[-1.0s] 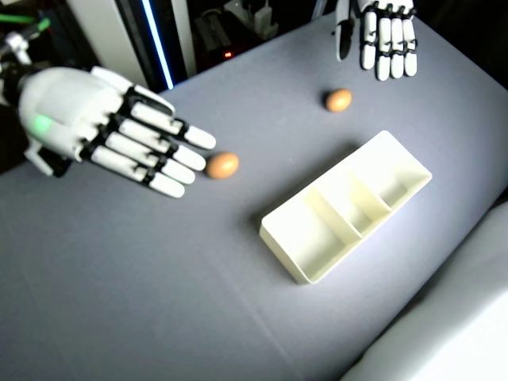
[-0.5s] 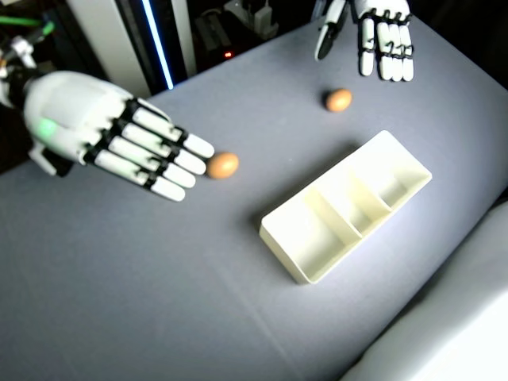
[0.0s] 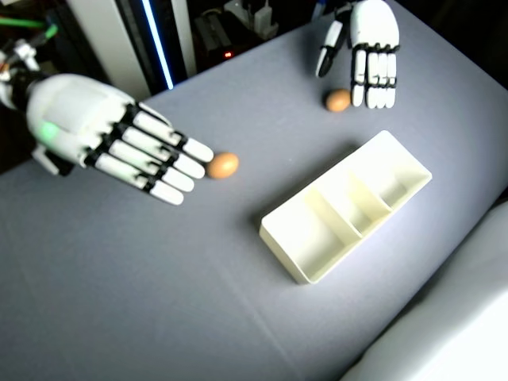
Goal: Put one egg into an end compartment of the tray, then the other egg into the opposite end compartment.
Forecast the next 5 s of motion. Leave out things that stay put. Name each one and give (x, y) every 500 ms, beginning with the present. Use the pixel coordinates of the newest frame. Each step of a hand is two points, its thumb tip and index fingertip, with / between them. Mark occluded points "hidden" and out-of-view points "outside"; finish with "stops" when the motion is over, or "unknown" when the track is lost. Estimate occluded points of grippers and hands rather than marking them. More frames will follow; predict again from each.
brown egg: (338, 100) (338, 100) (334, 96) (344, 88) (363, 92) (370, 131) (377, 169) (385, 190) stops
left hand: (169, 128)/(210, 156) (168, 129)/(208, 159) (167, 129)/(204, 160) (167, 126)/(204, 158) (168, 122)/(205, 156) (168, 123)/(204, 156) (167, 124)/(204, 156) (171, 117)/(211, 146) (190, 121)/(241, 145) (205, 148)/(250, 167) (216, 155)/(245, 166)
right hand: (320, 75)/(356, 104) (318, 84)/(341, 121) (323, 93)/(336, 118) (334, 86)/(345, 106) (353, 84)/(369, 108) (356, 105)/(384, 136) (359, 126)/(399, 164) (367, 117)/(401, 148) (365, 70)/(391, 87) (356, 52)/(379, 67) (360, 51)/(385, 67)

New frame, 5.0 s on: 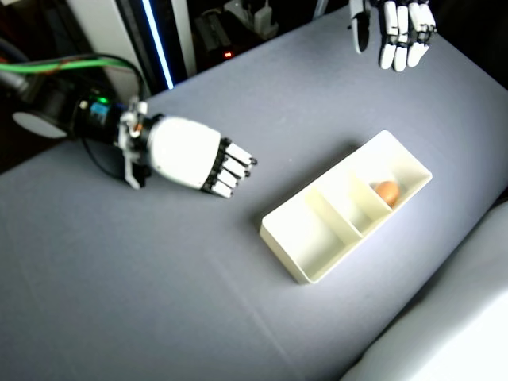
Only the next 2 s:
left hand: (216, 155)/(245, 166) (240, 132)/(271, 140) (297, 148)/(327, 154) (320, 197)/(365, 213) (322, 191)/(377, 212)

